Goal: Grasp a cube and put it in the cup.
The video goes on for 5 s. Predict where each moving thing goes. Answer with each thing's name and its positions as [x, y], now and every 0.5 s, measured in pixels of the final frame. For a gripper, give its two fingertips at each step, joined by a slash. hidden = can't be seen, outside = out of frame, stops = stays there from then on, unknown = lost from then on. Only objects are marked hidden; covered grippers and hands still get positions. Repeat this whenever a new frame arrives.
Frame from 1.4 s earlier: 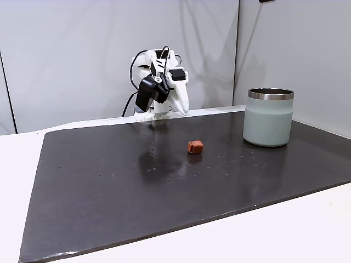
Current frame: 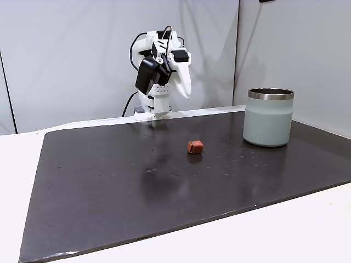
small red-brown cube: [195, 147] [195, 147] [195, 147] [195, 147] [195, 147] [195, 147] [195, 147] [195, 147] [194, 147] [194, 144] [199, 127]
white robot gripper: [189, 98]/[186, 97] [193, 97]/[191, 96] [195, 102]/[193, 101] [195, 113]/[193, 111] [198, 119]/[193, 116] [199, 128]/[191, 122] [198, 145]/[190, 135] [199, 155]/[190, 144] [196, 154]/[191, 147] [194, 151]/[191, 146] [199, 133]/[195, 128]

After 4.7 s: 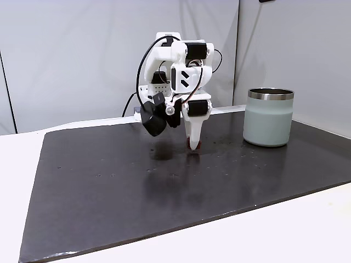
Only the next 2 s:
small red-brown cube: [194, 143] [200, 112] [205, 71] [239, 59] [264, 75]
white robot gripper: [194, 150]/[191, 145] [200, 117]/[196, 113] [205, 73]/[201, 71] [242, 60]/[233, 62] [270, 76]/[259, 76]

